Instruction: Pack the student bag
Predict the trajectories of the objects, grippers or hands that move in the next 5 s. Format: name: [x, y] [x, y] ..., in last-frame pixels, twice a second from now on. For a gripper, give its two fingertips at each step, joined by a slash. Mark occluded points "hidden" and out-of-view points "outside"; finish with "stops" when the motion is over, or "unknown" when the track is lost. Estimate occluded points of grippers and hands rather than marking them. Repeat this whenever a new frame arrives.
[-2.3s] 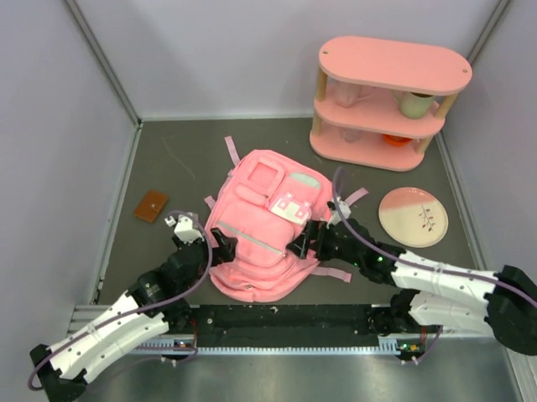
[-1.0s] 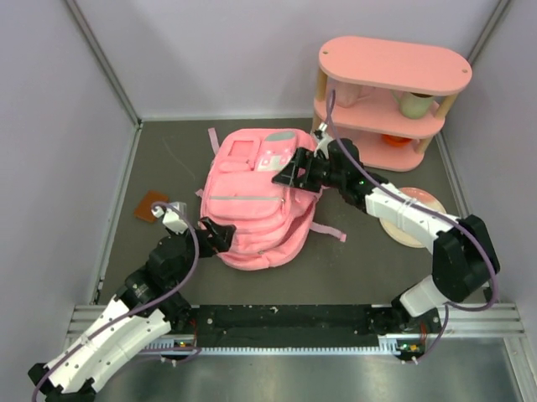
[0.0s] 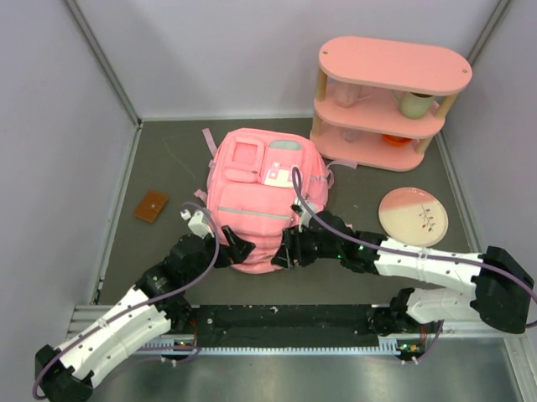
robot's left gripper: [233, 248]/[253, 245] [234, 254]/[254, 252] [239, 261]/[259, 256] [243, 258]/[261, 253] [243, 256]/[260, 250] [253, 246]/[253, 246] [253, 241]/[253, 241] [254, 241]/[254, 241] [256, 241]/[256, 241] [256, 243]/[256, 243] [255, 246]/[255, 246]
robot's right gripper: [272, 261]/[285, 256] [266, 261]/[279, 258] [268, 264]/[271, 264] [261, 266]/[268, 266] [265, 266]/[265, 266] [279, 260]/[279, 260] [277, 259]/[277, 259] [273, 263]/[277, 261] [271, 258]/[280, 254] [269, 260]/[280, 255] [271, 257]/[274, 256]

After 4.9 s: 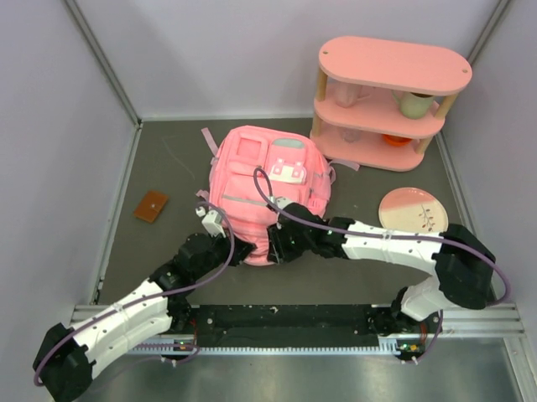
robot's right gripper: [269, 258]/[275, 255] [274, 258]/[274, 258] [277, 254]/[277, 254] [282, 257]/[282, 257] [287, 261]/[287, 261] [304, 269]/[304, 269] [288, 250]/[305, 247] [281, 251]/[290, 249] [279, 252]/[281, 251] [273, 253]/[278, 252] [266, 259]/[273, 256]

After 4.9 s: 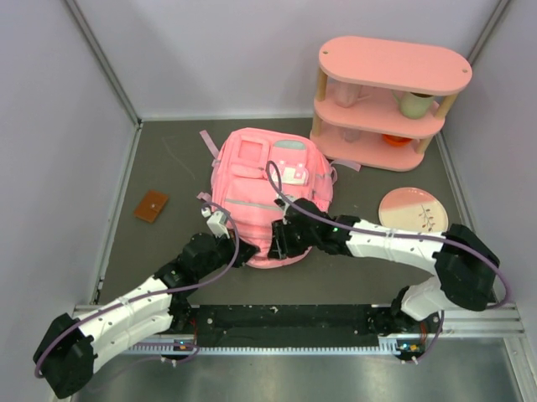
robot's right gripper: [269, 256]/[276, 254] [274, 257]/[275, 257] [271, 258]/[278, 255] [277, 257]/[277, 257] [276, 261]/[276, 261] [264, 267]/[264, 267] [261, 269]/[263, 269] [258, 270]/[263, 269] [269, 268]/[269, 268] [254, 273]/[254, 273] [286, 258]/[286, 258]

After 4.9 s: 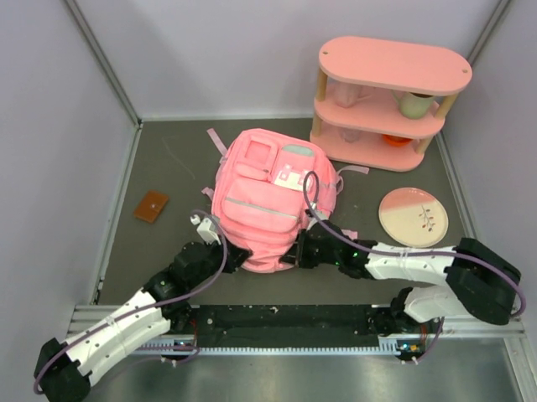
robot's right gripper: [282, 259]/[282, 259] [320, 242]/[320, 242] [325, 226]/[336, 229] [305, 224]/[316, 222] [300, 232]/[308, 229] [296, 230]/[305, 227] [292, 237]/[297, 235] [292, 235]/[293, 235] [291, 235]/[291, 235] [275, 253]/[275, 253] [245, 242]/[245, 242]

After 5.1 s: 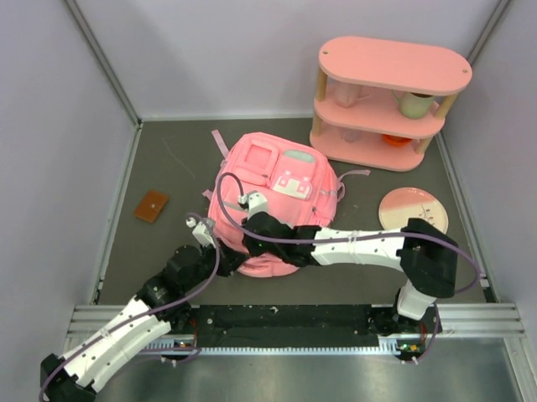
brown leather wallet: [151, 206] [151, 206] [151, 206] [151, 206] hidden [151, 206] [152, 206] [155, 203] [160, 195] [168, 188] [190, 179]
robot's left gripper: [248, 255]/[248, 255] [246, 256]/[246, 256] [236, 251]/[247, 253] [186, 210]/[215, 203] [148, 206]/[168, 185] [146, 230]/[158, 206] [139, 226]/[150, 202] [141, 216]/[151, 199] [146, 204]/[147, 202] [152, 195]/[152, 195] [161, 176]/[161, 176]
robot's right gripper: [244, 241]/[244, 241] [221, 229]/[221, 229] [221, 228]/[236, 221] [239, 206]/[258, 200] [211, 159]/[228, 153] [200, 185]/[215, 180] [205, 191]/[219, 186] [219, 183]/[232, 180] [228, 175]/[242, 173] [234, 178]/[248, 176] [251, 182]/[263, 181]

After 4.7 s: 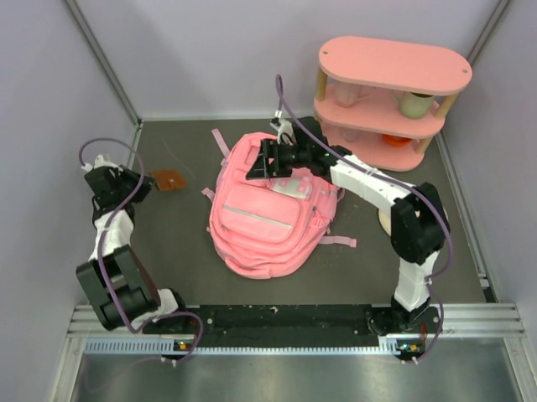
pink backpack: [272, 205] [272, 205] [272, 205] [272, 205] [272, 205] [272, 205] [276, 203] [280, 200] stops
brown leather wallet: [168, 180] [212, 179] [240, 179] [256, 185] [296, 192] [328, 202] [324, 222] [317, 242] [313, 245] [312, 247] [310, 250]
robot's left gripper: [154, 179]/[154, 179] [193, 172]/[193, 172] [222, 173]/[222, 173] [237, 177]/[237, 177] [230, 195]/[240, 189] [238, 241]/[251, 225] [246, 228]/[251, 220] [253, 224]/[259, 212] [257, 224]/[264, 207] [259, 223]/[267, 204] [262, 223]/[267, 207]
robot's right gripper: [247, 178]/[260, 177] [257, 190]/[269, 190] [261, 187]/[270, 188] [262, 182]/[263, 184] [297, 194]/[297, 194] [336, 205]/[336, 205] [330, 220]/[331, 220] [320, 243]/[321, 243] [317, 245]/[317, 245] [317, 246]/[317, 246] [315, 251]/[315, 251]

